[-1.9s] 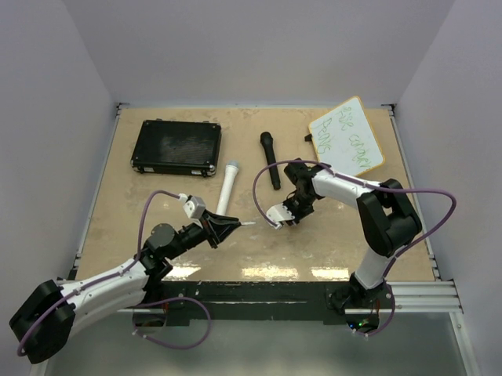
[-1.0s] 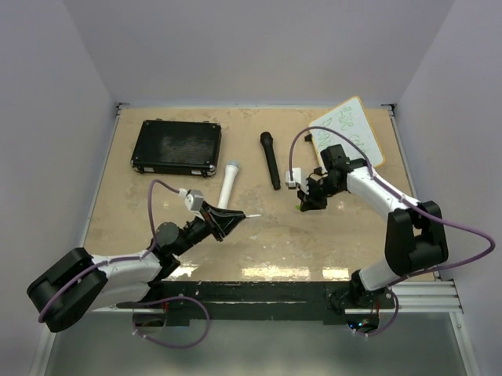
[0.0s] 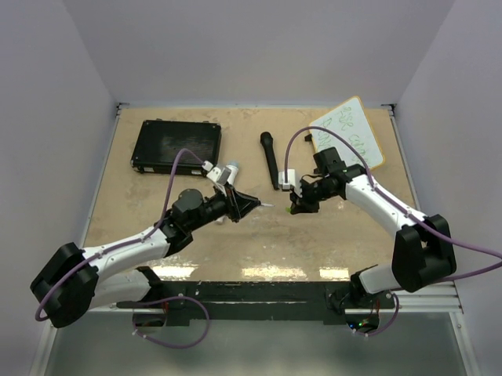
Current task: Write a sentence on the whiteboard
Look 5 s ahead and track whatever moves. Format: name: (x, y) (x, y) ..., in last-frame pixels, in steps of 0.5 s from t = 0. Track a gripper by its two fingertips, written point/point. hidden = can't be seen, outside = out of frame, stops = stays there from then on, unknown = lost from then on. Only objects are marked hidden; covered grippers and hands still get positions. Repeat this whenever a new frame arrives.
white marker pen: (256, 204) (259, 205) (259, 211) (258, 222) (261, 225) (263, 221) (265, 220) (266, 221) (266, 220) (269, 219) (274, 218)
green marker cap: (290, 210) (288, 211) (287, 219) (286, 226) (285, 225) (285, 225) (285, 225) (285, 224) (284, 223) (287, 221) (292, 220)
robot's left gripper: (257, 200)/(259, 201) (262, 200)/(263, 201) (258, 206)/(259, 208) (262, 221)/(263, 223) (264, 221)/(265, 222) (265, 217)/(266, 219) (266, 216)/(267, 218) (266, 217)/(267, 219) (270, 216)/(271, 218) (277, 215)/(278, 217) (282, 215)/(283, 217)
robot's right gripper: (292, 211)/(292, 210) (289, 212)/(289, 211) (288, 222)/(288, 221) (287, 226)/(286, 225) (286, 225)/(286, 223) (286, 225)/(286, 224) (286, 225)/(286, 224) (286, 225)/(285, 223) (285, 224)/(284, 222) (286, 222)/(285, 221) (290, 220)/(289, 219)

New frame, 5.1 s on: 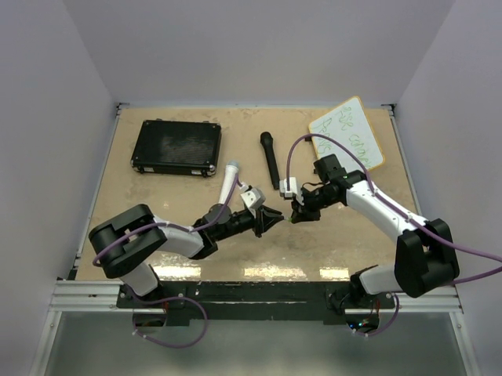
white marker pen: (275, 218) (282, 217) (288, 215) (286, 221) (277, 230) (265, 221) (257, 215) (256, 217) (251, 225) stops
green marker cap: (293, 220) (298, 219) hidden hidden (294, 233) (282, 227) (273, 224) (271, 226) (268, 232) stops
robot's left gripper: (283, 215)/(284, 217) (289, 215)/(291, 217) (295, 214)/(296, 216) (300, 213)/(301, 214) (284, 229)/(286, 231) (261, 218)/(262, 219) (265, 210)/(266, 211) (248, 192)/(262, 196) (194, 155)/(220, 163) (173, 164)/(203, 171) (173, 166)/(203, 173)
robot's right gripper: (290, 220)/(290, 219) (295, 220)/(295, 218) (300, 218)/(300, 217) (304, 216)/(304, 215) (293, 220)/(291, 205) (300, 212)/(300, 194) (300, 209)/(301, 191) (302, 207)/(304, 189) (314, 187)/(324, 164) (335, 136)/(366, 123) (341, 128)/(374, 122)

